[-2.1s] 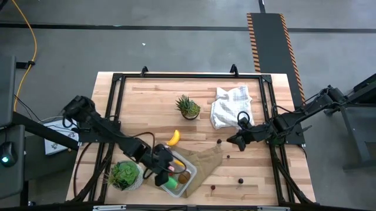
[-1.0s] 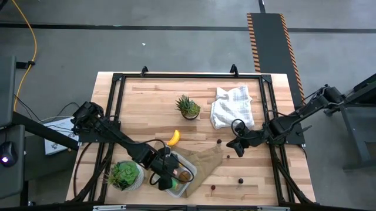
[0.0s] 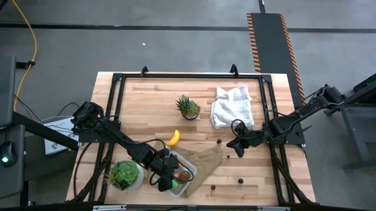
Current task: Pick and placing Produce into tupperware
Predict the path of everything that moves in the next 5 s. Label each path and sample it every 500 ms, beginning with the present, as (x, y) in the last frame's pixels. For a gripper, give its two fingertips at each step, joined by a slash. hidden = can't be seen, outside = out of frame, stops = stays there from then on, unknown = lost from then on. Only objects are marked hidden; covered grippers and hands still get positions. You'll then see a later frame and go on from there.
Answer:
robot's left gripper: (173, 170)/(174, 179) (175, 167)/(176, 173) (172, 148)/(173, 153) (157, 136)/(158, 141) (153, 136)/(153, 142) (152, 136)/(152, 142) stops
robot's right gripper: (226, 146)/(227, 145) (224, 142)/(225, 142) (231, 164)/(230, 163) (232, 163)/(233, 162) (232, 175)/(240, 174) (242, 176)/(250, 176) (237, 176)/(246, 176) (235, 180)/(244, 180) (238, 177)/(246, 177) (239, 180)/(246, 180) (237, 182)/(243, 182)

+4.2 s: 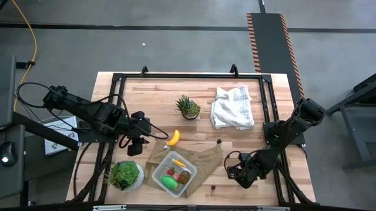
robot's left gripper: (149, 137)/(148, 142) (149, 136)/(149, 141) (149, 136)/(149, 141) (149, 136)/(149, 141) (149, 136)/(149, 141) (149, 136)/(149, 141) (149, 136)/(149, 141) (149, 136)/(149, 141) (150, 135)/(149, 141) (151, 136)/(151, 142) (156, 137)/(156, 143)
robot's right gripper: (236, 179)/(244, 179) (239, 180)/(246, 180) (237, 182)/(243, 182) (237, 182)/(243, 182) (237, 182)/(244, 182) (237, 183)/(243, 183) (238, 183)/(242, 183) (235, 185)/(239, 185) (223, 182)/(226, 181) (212, 176)/(215, 175) (190, 159)/(192, 158)

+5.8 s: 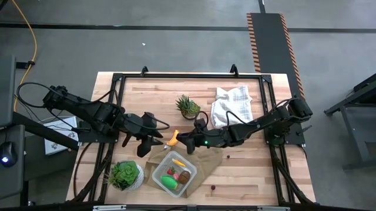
blackberry: (178, 137) (177, 137) (177, 138) (176, 138) (176, 138) (176, 138) (175, 141) (173, 143) (172, 144) hidden hidden
robot's left gripper: (163, 138)/(163, 144) (167, 140)/(166, 146) (173, 144)/(173, 149) (175, 141)/(175, 147) (175, 140)/(176, 143) (175, 142)/(175, 142) (175, 142)/(175, 142) (169, 145)/(169, 145) (172, 153)/(172, 153) (171, 166)/(171, 166) (171, 168)/(171, 168)
robot's right gripper: (177, 137)/(178, 135) (175, 138)/(176, 136) (175, 138)/(176, 135) (175, 139)/(176, 136) (175, 139)/(176, 137) (175, 139)/(176, 137) (174, 139)/(176, 135) (179, 136)/(183, 130) (205, 141)/(210, 135) (223, 146)/(227, 138) (225, 149)/(230, 140)

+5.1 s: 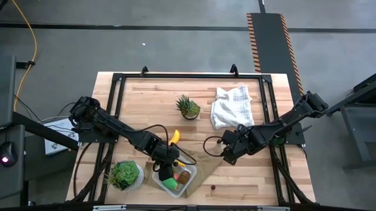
robot's left gripper: (171, 168)/(171, 168) (171, 167)/(171, 167) (172, 168)/(172, 168) (171, 170)/(171, 170) (172, 169)/(172, 172) (178, 168)/(178, 169) (172, 155)/(172, 155) (159, 134)/(159, 134) (144, 107)/(145, 107) (135, 99)/(135, 99) (139, 100)/(139, 100)
robot's right gripper: (226, 149)/(230, 140) (225, 149)/(229, 140) (225, 148)/(229, 139) (224, 147)/(229, 139) (224, 147)/(229, 139) (224, 145)/(229, 137) (238, 141)/(242, 134) (229, 154)/(230, 153) (235, 126)/(236, 125) (237, 138)/(238, 136) (240, 152)/(241, 150)

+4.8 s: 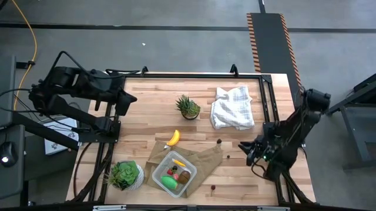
robot's left gripper: (137, 100)/(137, 100) (142, 101)/(142, 102) (142, 104)/(142, 104) (141, 105)/(141, 105) (141, 105)/(141, 105) (141, 107)/(141, 107) (140, 113)/(140, 113) (138, 114)/(138, 114) stops
robot's right gripper: (238, 145)/(240, 142) (241, 159)/(243, 156) (237, 158)/(240, 155) (236, 157)/(238, 154) (234, 157)/(236, 155) (233, 158)/(235, 155) (233, 158)/(235, 156) (230, 157)/(234, 154) (229, 158)/(232, 155) stops

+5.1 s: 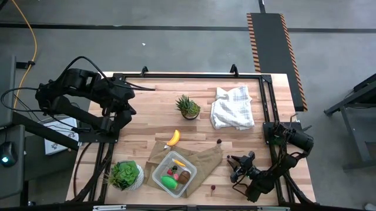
robot's right gripper: (227, 160)/(231, 156) (228, 161)/(231, 157) (228, 161)/(231, 157) (226, 159)/(229, 155) (226, 159)/(230, 155) (227, 158)/(229, 156) (226, 157)/(228, 155) (226, 157)/(228, 155) (226, 157)/(227, 156) (225, 155)/(225, 154) (226, 151)/(227, 150)

